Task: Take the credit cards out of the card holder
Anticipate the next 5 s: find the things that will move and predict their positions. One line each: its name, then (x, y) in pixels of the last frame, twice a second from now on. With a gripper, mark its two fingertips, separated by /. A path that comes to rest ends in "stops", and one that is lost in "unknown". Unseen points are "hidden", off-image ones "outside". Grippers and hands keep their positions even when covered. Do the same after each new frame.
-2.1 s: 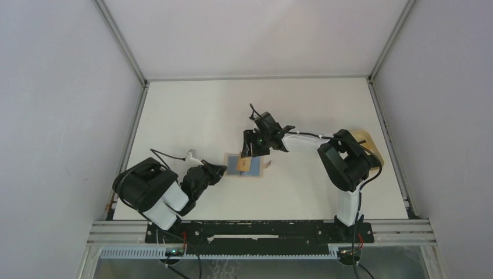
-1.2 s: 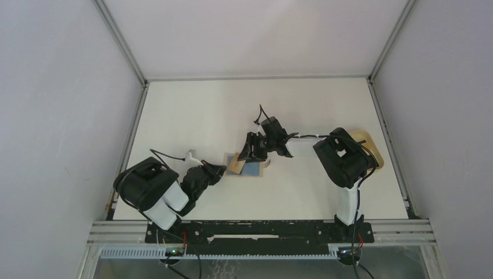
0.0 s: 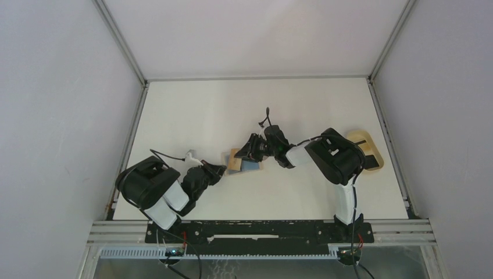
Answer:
tan card holder with blue sleeves: (243, 162) (243, 162) (244, 163) (244, 163) (248, 164) (251, 166) stops
gold credit card: (235, 160) (239, 158) (266, 146) (315, 123) (348, 133) (357, 142) stops
robot's right gripper: (235, 156)/(237, 157) (239, 157)/(240, 158) (245, 153)/(245, 153) (301, 120)/(301, 120) (359, 136)/(359, 136) (361, 144)/(361, 144) (365, 143)/(365, 143) (362, 143)/(362, 143) (359, 140)/(361, 148) (347, 129)/(357, 138) (340, 141)/(352, 145)

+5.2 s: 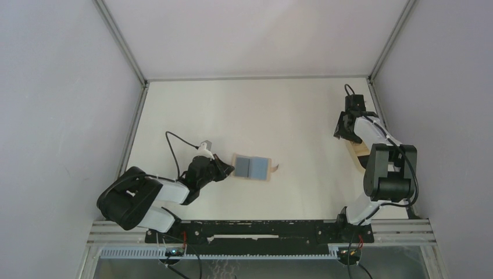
tan card holder with blue sleeves: (252, 167) (251, 168) (250, 169) (250, 170) (248, 170) (245, 172) (243, 173) (243, 173) (244, 172) (247, 172) (251, 173)
gold credit card: (357, 145) (357, 143) (351, 140) (338, 138) (300, 136) (266, 136) (256, 142) (250, 146) (249, 145) hidden hidden
oval tan tray: (363, 152) (361, 151) (355, 149) (343, 146) (306, 140) (272, 138) (264, 144) (257, 148) stops
black credit card: (367, 162) (366, 161) (360, 157) (348, 152) (313, 144) (281, 140) (271, 144) (265, 149) (266, 147) hidden hidden
robot's left gripper: (233, 167)/(233, 167) (233, 168)/(233, 168) (232, 168)/(232, 168) (231, 169)/(231, 169) (230, 168)/(230, 168) (226, 172)/(226, 172) (224, 173)/(224, 173) (224, 173)/(224, 173) (225, 174)/(225, 174) (230, 170)/(230, 170) (232, 169)/(232, 169)
robot's right gripper: (341, 138)/(354, 142) (341, 138)/(351, 141) (344, 136)/(344, 136) (325, 134)/(325, 134) (284, 133)/(284, 133) (252, 139)/(252, 139) (243, 145)/(243, 145) (235, 153)/(239, 150) (234, 142)/(243, 137) (249, 127)/(264, 120) (235, 157)/(253, 150)

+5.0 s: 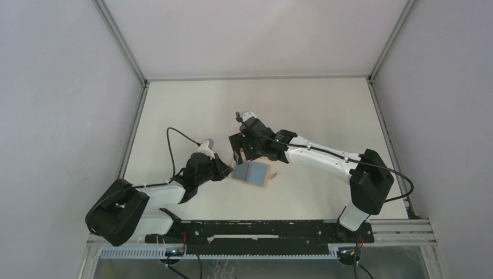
robot's right gripper: (236, 157)/(254, 150) (233, 163)/(251, 161) (232, 164)/(249, 163) (235, 165)/(252, 164) (232, 166)/(249, 163) (236, 168)/(250, 165) (244, 170)/(261, 165) (231, 164)/(250, 160) (243, 168)/(258, 169) (238, 169)/(249, 173) (233, 166)/(242, 172)

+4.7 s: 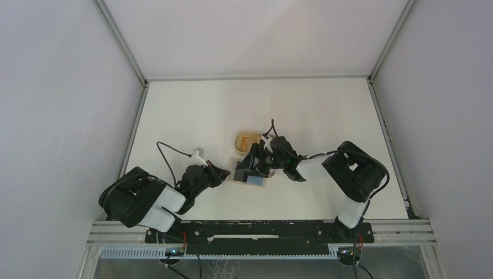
robot's right gripper: (236, 168)/(247, 173) (237, 167)/(247, 173) (239, 169)/(250, 175) (233, 168)/(243, 173) (231, 169)/(241, 173) (230, 168)/(241, 171) (228, 167)/(237, 172) (224, 166)/(233, 172) (224, 166)/(233, 172) (229, 165)/(237, 171) (235, 170)/(243, 175)

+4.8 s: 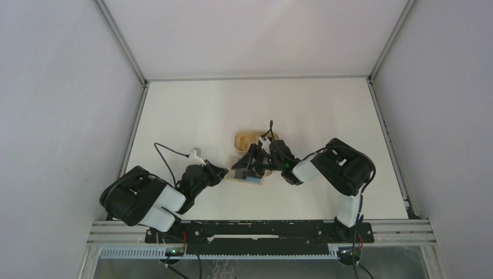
black credit card: (241, 170) (246, 169) (250, 168) (259, 156) (266, 134) (267, 144) (267, 147) hidden hidden hidden hidden
robot's right gripper: (232, 167)/(240, 173) (242, 173)/(248, 176) (250, 175)/(250, 175) (265, 166)/(265, 166) (269, 144)/(269, 144) (271, 151)/(272, 151) (274, 143)/(278, 144) (234, 157)/(248, 154) (223, 165)/(240, 163) (222, 165)/(239, 162) (230, 169)/(246, 165)

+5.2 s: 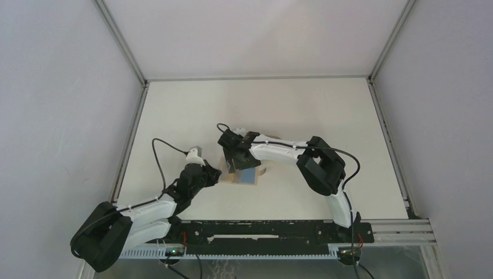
orange-gold credit card: (232, 170) (233, 170) (234, 170) (234, 170) (234, 170) (231, 170) (229, 169) (233, 169) (239, 170) (243, 170) (243, 170)
robot's right gripper: (236, 171)/(252, 166) (251, 167)/(270, 160) (239, 156)/(254, 156) (229, 168)/(241, 170) (228, 168)/(241, 171) (226, 167)/(236, 170) (224, 165)/(232, 170) (223, 166)/(231, 170) (230, 161)/(238, 165) (235, 169)/(246, 173) (242, 163)/(255, 167)

